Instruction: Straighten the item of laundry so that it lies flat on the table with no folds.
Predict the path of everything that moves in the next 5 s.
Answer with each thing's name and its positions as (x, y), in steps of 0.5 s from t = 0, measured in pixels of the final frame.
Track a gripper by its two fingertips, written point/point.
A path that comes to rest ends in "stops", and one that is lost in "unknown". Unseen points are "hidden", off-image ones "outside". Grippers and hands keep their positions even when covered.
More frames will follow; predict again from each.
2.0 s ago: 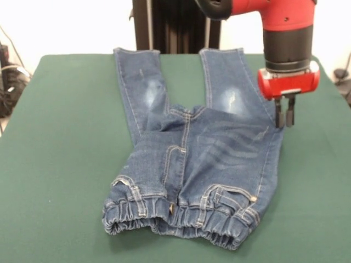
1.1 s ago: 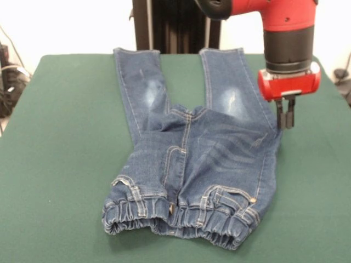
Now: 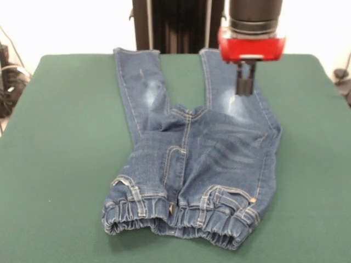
gripper: (245, 95)/(245, 95) (184, 85)/(184, 85) (134, 47)/(134, 47) (120, 40)/(120, 40) (120, 32)/(120, 32) (129, 16)/(129, 16) (122, 16)/(122, 16) (121, 27)/(121, 27) (130, 34)/(130, 34) (136, 45)/(136, 45) (135, 57)/(135, 57)

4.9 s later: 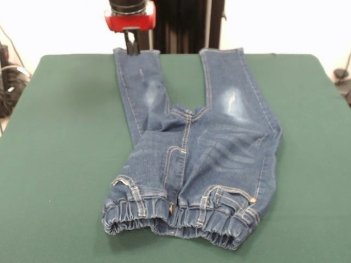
gripper: (135, 54)/(135, 54) (136, 66)/(136, 66) (147, 59)/(131, 60) (152, 52)/(136, 53) (153, 56)/(138, 58) (143, 61)/(127, 62) (141, 62)/(126, 62) (141, 62)/(126, 62) (133, 61)/(133, 61) stops

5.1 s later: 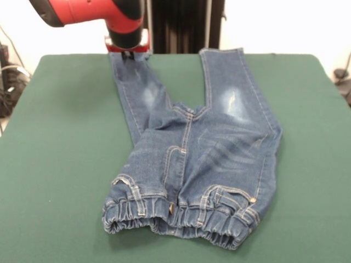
blue jeans: (193, 148) (192, 148) (191, 147) (192, 146) (192, 144) (192, 143) (191, 138) (187, 129) (184, 124) (187, 132) (187, 132)
gripper: (130, 61)/(130, 61) (120, 58)/(120, 58) (115, 52)/(115, 52) (118, 47)/(118, 47) (126, 41)/(126, 41) (131, 37)/(131, 37) (131, 31)/(131, 31) (127, 23)/(127, 23) (124, 20)/(124, 20) (128, 29)/(113, 26) (129, 30)/(114, 27)

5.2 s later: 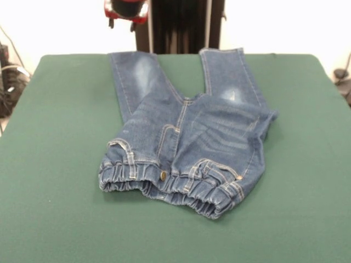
gripper: (130, 31)/(115, 28) (122, 47)/(105, 44) (114, 66)/(96, 64) (131, 83)/(112, 84) (137, 96)/(118, 99) (146, 106)/(126, 109) (150, 114)/(128, 118) (124, 125)/(102, 127) (99, 124)/(76, 126) (107, 127)/(84, 129) (120, 129)/(96, 133)

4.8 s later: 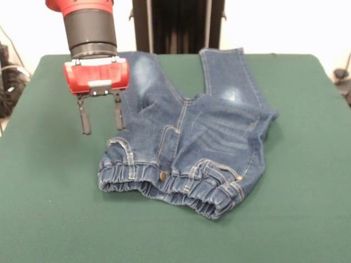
blue jeans: (187, 132) (187, 132) (188, 132) (188, 132) (187, 131) (186, 130) (184, 130) (181, 135) stops
gripper: (117, 128)/(93, 132) (131, 132)/(107, 136) (158, 140)/(137, 145) (162, 150)/(146, 154) (150, 149)/(150, 149) (147, 144)/(147, 144) (144, 132)/(144, 132) (142, 122)/(142, 122) (146, 120)/(146, 120) (149, 118)/(149, 118) (150, 117)/(150, 117)

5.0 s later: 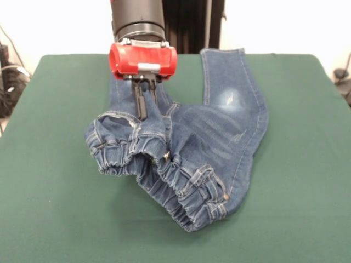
blue jeans: (183, 136) (175, 144) stops
gripper: (150, 117)/(150, 117) (161, 115)/(136, 115) (161, 115)/(136, 116) (155, 113)/(133, 114) (153, 122)/(130, 124) (165, 130)/(143, 133) (178, 129)/(157, 133) (192, 134)/(172, 140) (199, 139)/(181, 145) stops

